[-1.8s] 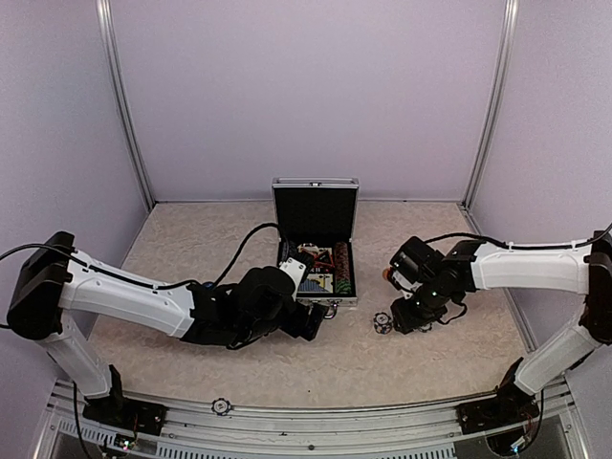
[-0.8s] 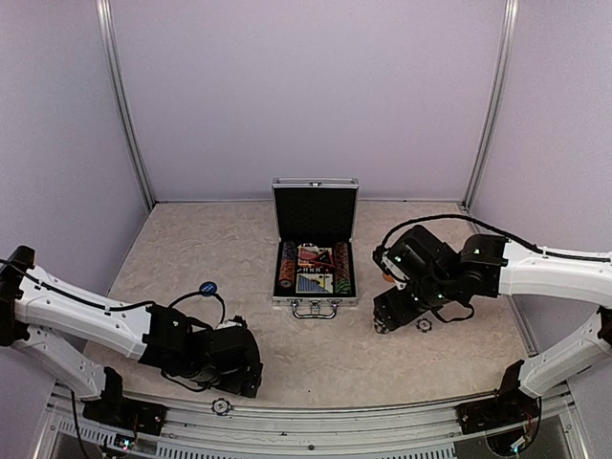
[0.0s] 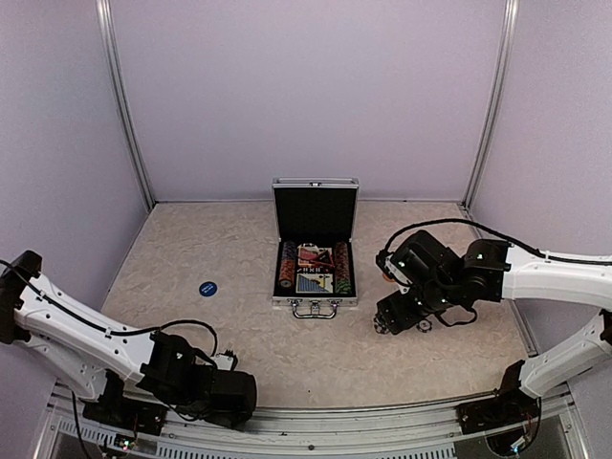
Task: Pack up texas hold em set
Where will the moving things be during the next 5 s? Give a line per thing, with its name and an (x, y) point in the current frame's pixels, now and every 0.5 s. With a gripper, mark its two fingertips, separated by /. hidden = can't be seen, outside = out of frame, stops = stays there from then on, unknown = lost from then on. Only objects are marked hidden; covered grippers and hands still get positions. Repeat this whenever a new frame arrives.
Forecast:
left gripper: (228, 419)/(229, 401) (225, 416)/(227, 401) (227, 414)/(229, 402) (241, 415)/(243, 404) (256, 410)/(258, 399) (289, 383)/(291, 372) (340, 338)/(343, 327) (373, 309)/(376, 299) (374, 303)/(376, 293) (356, 304)/(359, 291) (307, 302)/(311, 290)
right gripper: (378, 317)/(392, 334) (378, 317)/(393, 334) (378, 317)/(393, 335) (378, 317)/(393, 334) (378, 316)/(393, 333) (376, 312)/(391, 328) (377, 302)/(390, 316) (383, 290)/(389, 304) (377, 282)/(379, 297) (365, 285)/(369, 295) (342, 281)/(348, 288)

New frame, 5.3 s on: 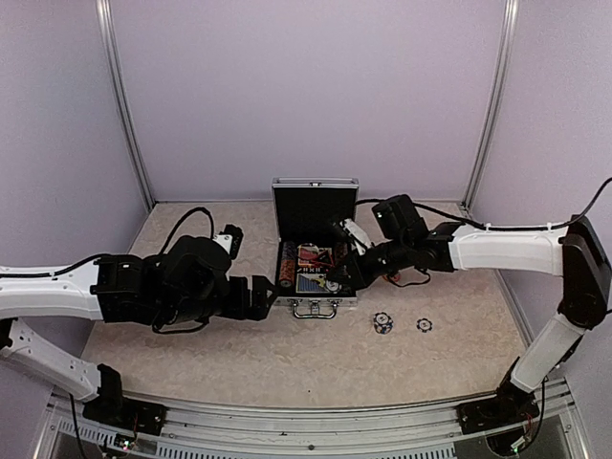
black and white poker chip: (332, 285) hidden hidden hidden hidden hidden (285, 286) (285, 286) hidden hidden hidden
left gripper: (274, 300)/(278, 290) (262, 301)/(266, 292) (251, 302)/(253, 294) (249, 302)/(251, 294) (250, 301)/(251, 293) (251, 300)/(252, 292) (251, 299)/(252, 292) (262, 299)/(263, 292) (292, 304)/(295, 295) (316, 303)/(319, 293) (316, 303)/(319, 292)
right gripper: (327, 277)/(335, 283) (311, 279)/(320, 286) (296, 280)/(305, 288) (287, 286)/(298, 293) (285, 287)/(300, 296) (286, 284)/(303, 293) (291, 277)/(308, 286) (315, 268)/(334, 284) (379, 287)/(388, 304) (415, 318)/(421, 332) (416, 319)/(421, 332)

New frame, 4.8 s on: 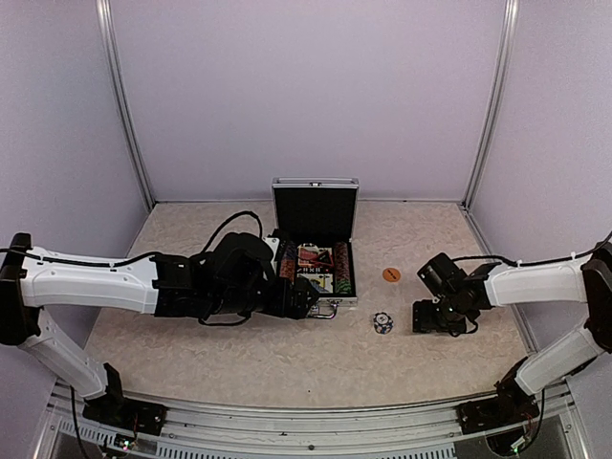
right gripper: (415, 319)/(421, 333) (417, 318)/(422, 330) (415, 320)/(420, 333) (417, 323)/(422, 334) (416, 323)/(421, 335) (413, 324)/(418, 336) (409, 324)/(414, 337) (409, 322)/(414, 335) (410, 317)/(414, 329) (404, 317)/(411, 329) (379, 319)/(389, 332)

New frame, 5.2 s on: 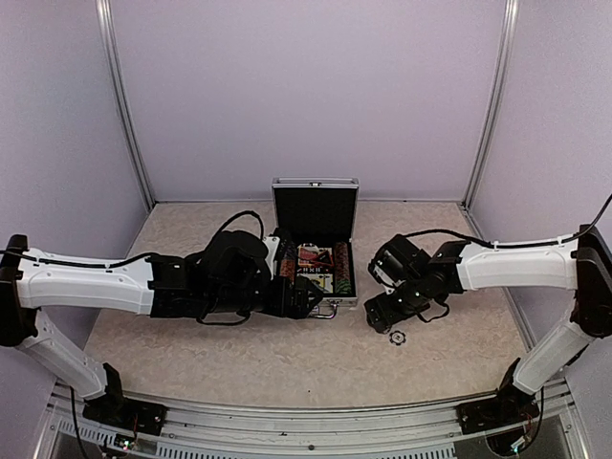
right gripper: (368, 319)/(381, 333) (359, 304)/(367, 320) (362, 300)/(369, 315) (366, 306)/(373, 321) (364, 305)/(371, 320) (362, 314)/(372, 328) (365, 320)/(375, 334) (367, 322)/(377, 336) (371, 322)/(381, 335) stops

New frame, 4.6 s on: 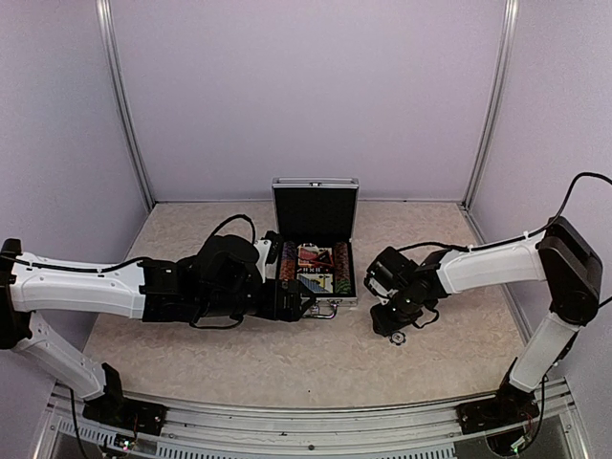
left gripper: (314, 303)/(316, 296) (314, 303)/(316, 296) (315, 303)/(317, 296) (322, 313)/(324, 307) (332, 327)/(333, 321) (340, 335)/(341, 329) (339, 342)/(342, 333) (332, 349)/(341, 337) (332, 353)/(341, 340) (334, 357)/(342, 343) (339, 359)/(345, 347)
right gripper: (374, 324)/(385, 336) (374, 325)/(385, 336) (373, 323)/(385, 334) (368, 325)/(382, 336) (358, 332)/(373, 342) (347, 341)/(364, 350) (342, 349)/(361, 357) (336, 354)/(356, 361) (334, 357)/(354, 364) (333, 359)/(353, 367) (335, 362)/(355, 369)

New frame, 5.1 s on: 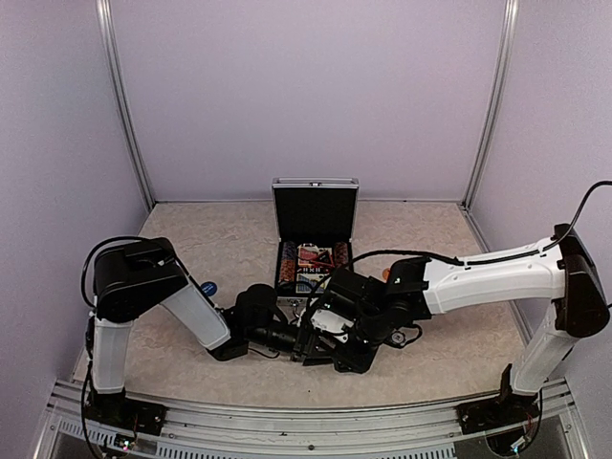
stack of black and white chips: hidden hidden hidden (333, 348) (319, 316) (302, 290) (294, 285) (287, 285) hidden hidden hidden
left gripper: (340, 360)/(346, 348) (342, 360)/(346, 351) (341, 356)/(345, 348) (333, 350)/(339, 342) (318, 318)/(324, 310) (299, 296)/(309, 287) (290, 292)/(299, 282) (284, 292)/(290, 280) stops
right gripper: (336, 362)/(356, 370) (336, 362)/(356, 370) (335, 362)/(359, 371) (335, 362)/(366, 375) (345, 359)/(378, 374) (350, 353)/(383, 370) (353, 350)/(386, 369) stops

